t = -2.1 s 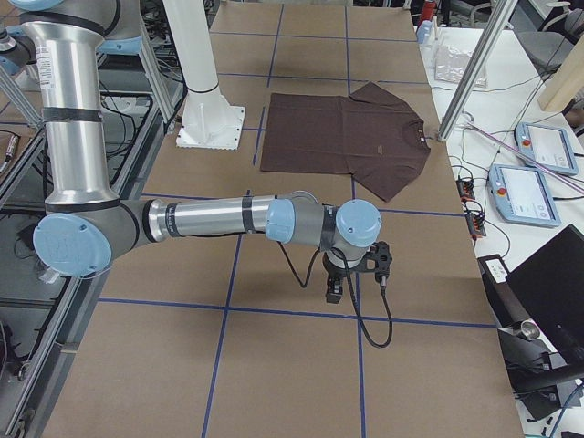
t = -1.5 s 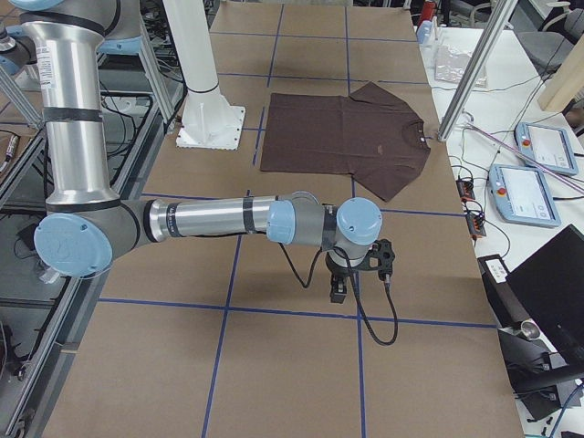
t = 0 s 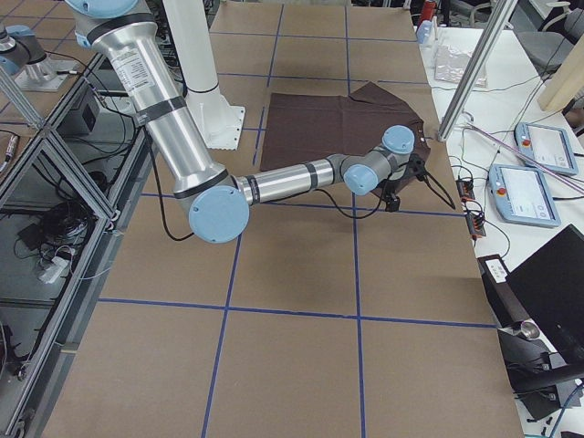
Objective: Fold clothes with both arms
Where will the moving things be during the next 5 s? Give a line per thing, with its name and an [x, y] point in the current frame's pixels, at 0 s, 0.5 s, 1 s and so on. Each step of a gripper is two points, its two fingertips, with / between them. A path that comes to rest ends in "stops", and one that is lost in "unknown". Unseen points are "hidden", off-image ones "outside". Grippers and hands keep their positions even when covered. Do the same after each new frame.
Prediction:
robot's left gripper: outside/[352, 5] outside/[354, 5] outside/[355, 5] outside/[355, 5] outside/[356, 5] outside/[357, 5] outside/[357, 6] outside/[358, 6] outside/[361, 7] [370, 27]/[367, 34] [377, 62]/[377, 69]
robot's right gripper: [378, 189]/[387, 210] [385, 183]/[390, 203] [384, 187]/[387, 206] [382, 190]/[385, 207] [383, 197]/[384, 204] [386, 192]/[386, 192] [394, 153]/[394, 153] [384, 137]/[386, 140] [377, 131]/[382, 145] [379, 132]/[383, 151] [375, 142]/[381, 162]

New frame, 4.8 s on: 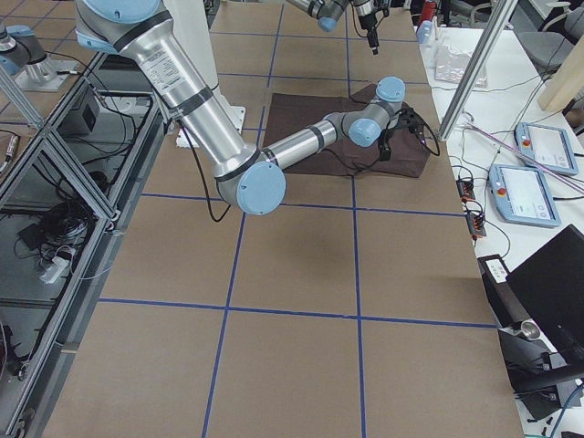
robot's left gripper: [376, 50]/[375, 57] [374, 74]/[375, 82] [371, 80]/[372, 89] [371, 83]/[373, 91] [372, 85]/[373, 91] [375, 88]/[375, 89] [385, 96]/[385, 96] [380, 112]/[380, 112] [379, 112]/[381, 115] [368, 105]/[371, 113] [349, 82]/[349, 91]
robot's right gripper: [376, 140]/[382, 160] [372, 143]/[378, 163] [370, 144]/[376, 163] [370, 144]/[376, 164] [370, 145]/[376, 164] [370, 146]/[376, 166] [370, 147]/[376, 167] [369, 149]/[375, 168] [369, 151]/[375, 170] [354, 152]/[357, 171] [313, 150]/[311, 170]

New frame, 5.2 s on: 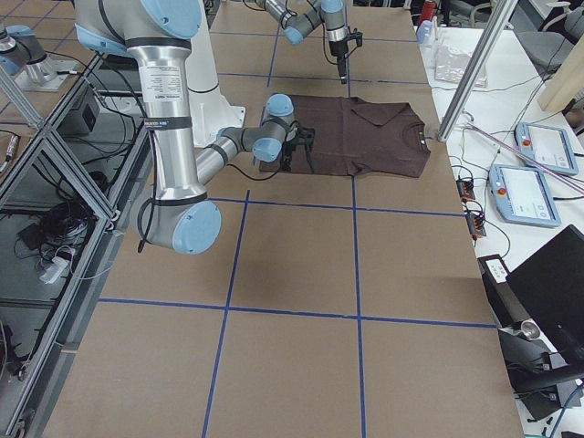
robot's left gripper: [344, 77]/[344, 85] [340, 75]/[340, 83] [340, 75]/[339, 83] [340, 75]/[339, 83] [340, 75]/[339, 83] [336, 74]/[336, 81] [299, 76]/[303, 83] [276, 89]/[281, 97] [273, 92]/[277, 101] stops
robot's right gripper: [293, 151]/[288, 170] [265, 156]/[259, 173] [263, 159]/[258, 175] [263, 162]/[259, 174] [261, 167]/[261, 167] [262, 163]/[262, 163] [267, 158]/[267, 158] [269, 155]/[269, 156] stops

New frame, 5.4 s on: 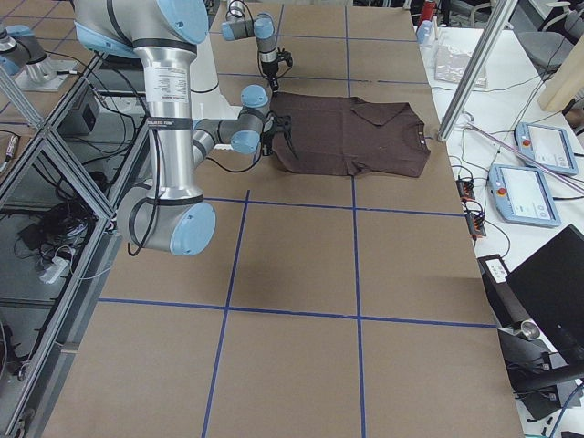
dark brown T-shirt: [348, 136] [337, 132] [326, 127] [318, 124] [313, 123] [322, 125] [328, 126] [334, 128] [337, 128] stops
robot's left gripper: [275, 96]/[275, 97] [271, 85]/[271, 85] [262, 72]/[262, 72] [249, 54]/[249, 54] [253, 47]/[253, 47] [275, 58]/[275, 58] [305, 67]/[305, 67] [328, 75]/[328, 75] [344, 75]/[344, 75] [351, 78]/[351, 78] [354, 81]/[354, 82]
robot's right gripper: [270, 153]/[270, 153] [268, 145]/[268, 146] [264, 134]/[264, 134] [250, 117]/[250, 118] [245, 111]/[245, 111] [278, 117]/[279, 118] [329, 128]/[329, 128] [358, 143]/[358, 143] [369, 147]/[369, 147] [377, 143]/[377, 144] [380, 143]/[380, 144]

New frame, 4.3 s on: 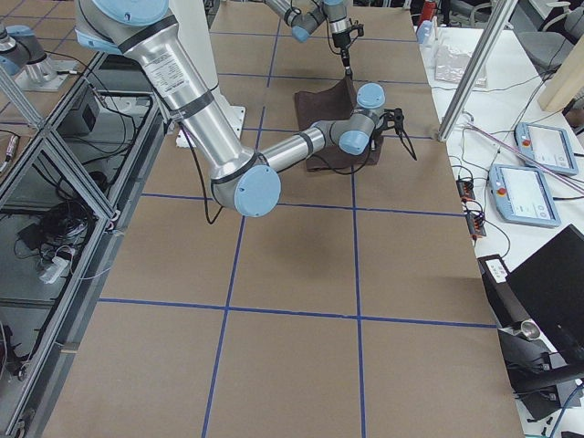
dark brown T-shirt: [339, 128] [339, 128] [339, 129] [339, 129] [339, 129] [339, 130] [339, 130] [338, 130] [330, 134] [312, 142] [294, 151]
robot's left gripper: [348, 75]/[348, 75] [353, 80]/[353, 81] [354, 81]/[354, 82] [355, 74]/[355, 79] [356, 60]/[357, 65] stops
robot's right gripper: [373, 145]/[373, 146] [379, 143]/[380, 143] [379, 143]/[379, 146] [371, 132]/[372, 151] [343, 144]/[341, 164] [326, 155]/[323, 174] [319, 154]/[317, 172] [316, 161]/[315, 167] [301, 165]/[301, 166] [250, 162]/[250, 162] [241, 151]/[241, 160]

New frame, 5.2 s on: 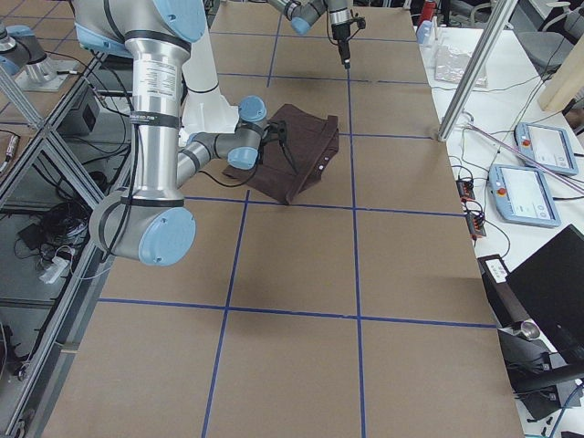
dark brown T-shirt: [286, 154] [286, 154] [286, 154] [286, 154] [286, 154] [293, 147] [308, 141] [326, 137] [339, 133] stops
robot's left gripper: [344, 66]/[346, 70] [300, 93]/[309, 99] [282, 100]/[292, 108] [282, 104]/[290, 111] [286, 108]/[287, 109] [302, 101]/[303, 101] [343, 94]/[343, 95] [376, 105]/[376, 105] [385, 107]/[386, 108] [384, 100]/[390, 106] [364, 85]/[370, 91]
robot's right gripper: [260, 144]/[260, 160] [295, 131]/[294, 154] [301, 129]/[301, 151] [302, 128]/[302, 151] [302, 127]/[302, 150] [303, 128]/[302, 151] [303, 128]/[302, 151] [303, 129]/[302, 152] [303, 130]/[302, 153] [304, 132]/[303, 155] [305, 126]/[303, 144]

